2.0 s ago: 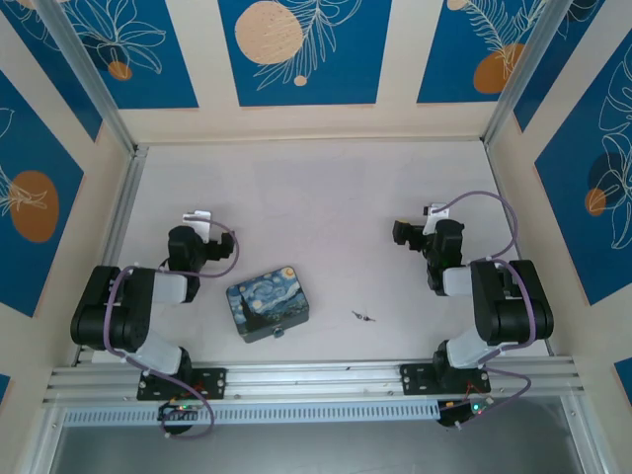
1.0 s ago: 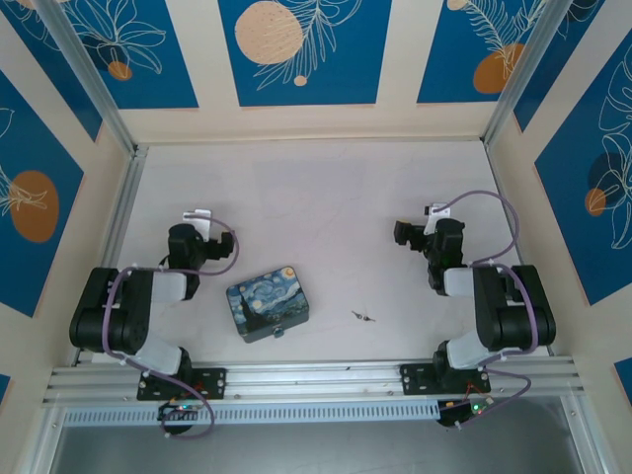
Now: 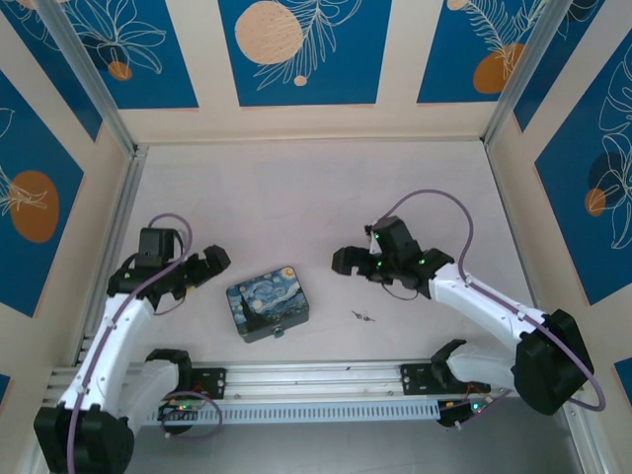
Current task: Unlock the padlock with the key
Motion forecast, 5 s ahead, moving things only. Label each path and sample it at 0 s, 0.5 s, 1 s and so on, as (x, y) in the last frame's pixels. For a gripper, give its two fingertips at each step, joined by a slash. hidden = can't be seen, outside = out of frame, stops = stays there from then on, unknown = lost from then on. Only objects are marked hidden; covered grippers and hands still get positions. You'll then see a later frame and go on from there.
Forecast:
Starry Night tin box: (268, 304) (268, 304) (269, 303) (287, 298) (300, 291) (304, 286) (306, 282) (310, 274) (316, 262) stops
small padlock: (278, 332) (278, 332) (279, 332) (289, 327) (299, 320) (304, 315) (306, 311) (311, 302) (315, 290) stops
robot's left gripper: (196, 280)/(224, 261) (216, 315)/(239, 292) (233, 311)/(256, 291) (254, 293)/(279, 275) (270, 282)/(297, 266) (267, 267)/(296, 255) (262, 282)/(291, 273) (274, 280)/(302, 271) (286, 259)/(315, 249) (283, 255)/(312, 245) (264, 241)/(294, 232)
robot's right gripper: (337, 262)/(366, 268) (312, 309)/(343, 308) (294, 306)/(326, 304) (312, 288)/(335, 290) (325, 266)/(341, 271) (327, 249)/(350, 258) (338, 281)/(356, 288) (333, 270)/(344, 275) (342, 247)/(352, 253) (333, 233)/(359, 249) (357, 255)/(384, 269)

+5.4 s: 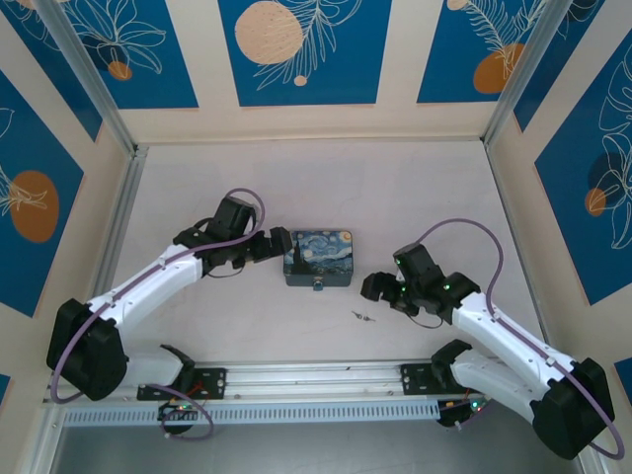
robot's left gripper: (256, 255)/(286, 244) (262, 261)/(291, 249) (271, 260)/(298, 246) (270, 262)/(298, 247) (268, 261)/(297, 246) (269, 277)/(295, 263) (271, 276)/(297, 262) stops
robot's right gripper: (367, 290)/(391, 299) (364, 303)/(386, 310) (355, 306)/(375, 312) (351, 318)/(372, 322) (355, 292)/(378, 295) (353, 308)/(375, 306) (350, 311)/(371, 308) (355, 321)/(373, 319) (359, 320)/(373, 318) (358, 317)/(372, 314) (357, 314)/(370, 311)

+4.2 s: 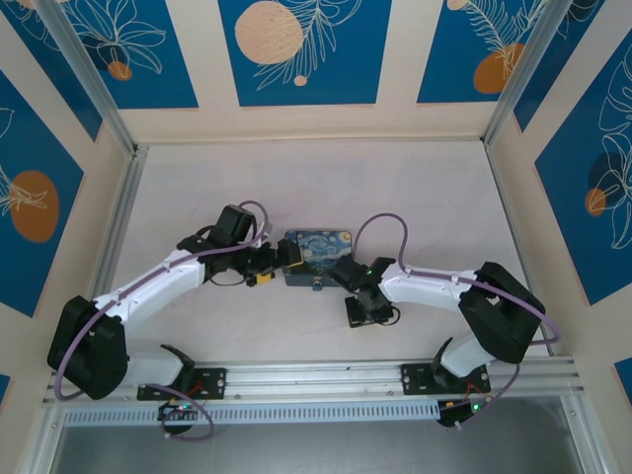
small keys on a ring: hidden hidden (363, 319) (363, 320) (363, 322) (363, 324) hidden hidden hidden (316, 230) (317, 230)
robot's left gripper: (274, 275)/(300, 261) (274, 276)/(300, 261) (274, 276)/(300, 262) (274, 277)/(300, 263) (274, 277)/(300, 263) (274, 276)/(300, 262) (283, 263)/(304, 243) (296, 242)/(300, 216) (306, 243)/(308, 218) (316, 234)/(317, 212) (317, 231)/(318, 218)
robot's right gripper: (359, 320)/(373, 318) (357, 314)/(370, 311) (357, 314)/(370, 312) (358, 315)/(369, 313) (360, 317)/(369, 315) (360, 316)/(361, 316) (337, 282)/(338, 282) (329, 229)/(329, 229) (326, 219)/(326, 219) stops

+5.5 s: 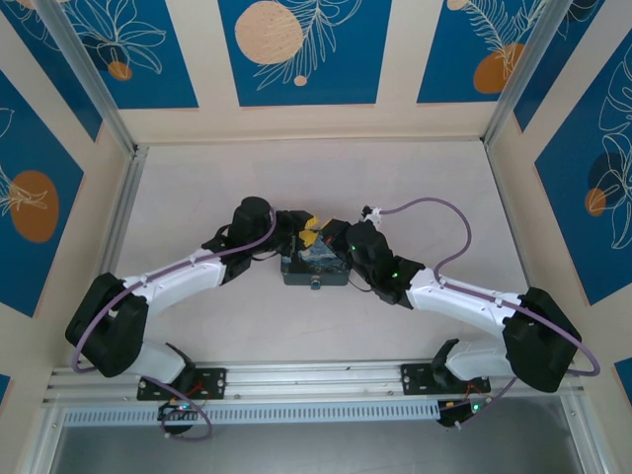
small keys on a ring: (318, 229) (320, 230) (325, 223) (326, 215) (321, 210) (320, 207) (320, 205) (318, 206) (316, 205) (323, 214) (334, 230)
robot's left gripper: (317, 232)/(318, 222) (317, 228)/(317, 228) (320, 215)/(320, 215) (320, 206)/(320, 206) (316, 195)/(316, 195) (317, 197)/(317, 197) (315, 194)/(315, 194) (315, 194)/(315, 194) (313, 196)/(313, 196) (295, 199)/(311, 187) (273, 240)/(296, 230)
robot's right gripper: (328, 224)/(328, 224) (329, 225)/(329, 226) (356, 211)/(372, 233) (360, 207)/(374, 228) (326, 198)/(330, 207) (325, 192)/(326, 197) (321, 197)/(322, 200) (319, 199)/(320, 201) (319, 201)/(319, 201) (324, 206)/(324, 206) (339, 229)/(339, 230)

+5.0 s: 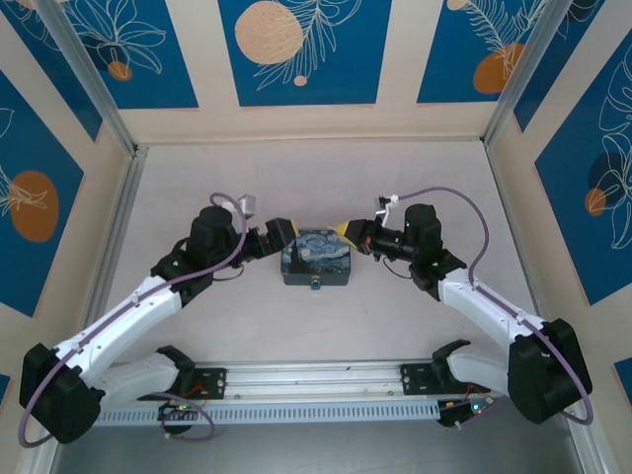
Starry Night tin box: (316, 257) (316, 257) (316, 257) (321, 251) (328, 244) (332, 243) stops
small keys on a ring: (334, 230) (339, 260) (340, 267) (346, 261) (351, 256) (354, 253) stops
robot's left gripper: (273, 239)/(296, 229) (282, 300)/(309, 303) (287, 296)/(315, 300) (300, 281)/(327, 287) (316, 271)/(342, 277) (333, 275)/(355, 277) (336, 271)/(355, 270) (336, 273)/(357, 273) (335, 274)/(351, 270) (336, 275)/(352, 270) (337, 271)/(346, 268)
robot's right gripper: (339, 229)/(339, 229) (340, 258)/(341, 259) (343, 260)/(344, 260) (352, 256)/(353, 256) (355, 250)/(356, 251) (360, 247)/(361, 248) stops

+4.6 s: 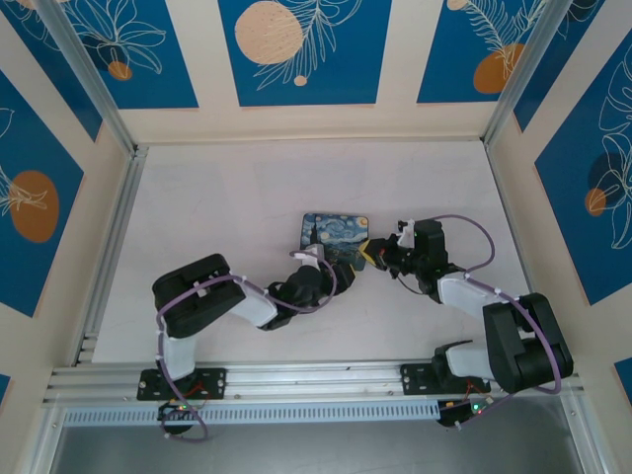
Starry Night tin box: (335, 241) (335, 241) (335, 242) (332, 244) (320, 245) (316, 244) (318, 239) stops
small keys on a ring: (357, 252) (359, 251) (360, 250) (356, 252) (342, 270) (335, 269) (336, 255) (335, 253) (334, 252) (333, 250) (329, 249)
robot's left gripper: (336, 274)/(352, 269) (337, 271)/(345, 268) (340, 268)/(341, 268) (333, 272)/(334, 271) (312, 267)/(313, 266) (316, 263)/(317, 262) (319, 250)/(319, 249) (320, 245)/(321, 244) stops
robot's right gripper: (362, 248)/(362, 248) (364, 248)/(364, 248) (365, 246)/(365, 247) (361, 253)/(362, 254) (343, 276)/(343, 277) (341, 267)/(341, 267) (342, 255)/(342, 255) (342, 252)/(342, 253) (341, 252)/(341, 253) (339, 250)/(339, 250) (333, 249)/(333, 249)

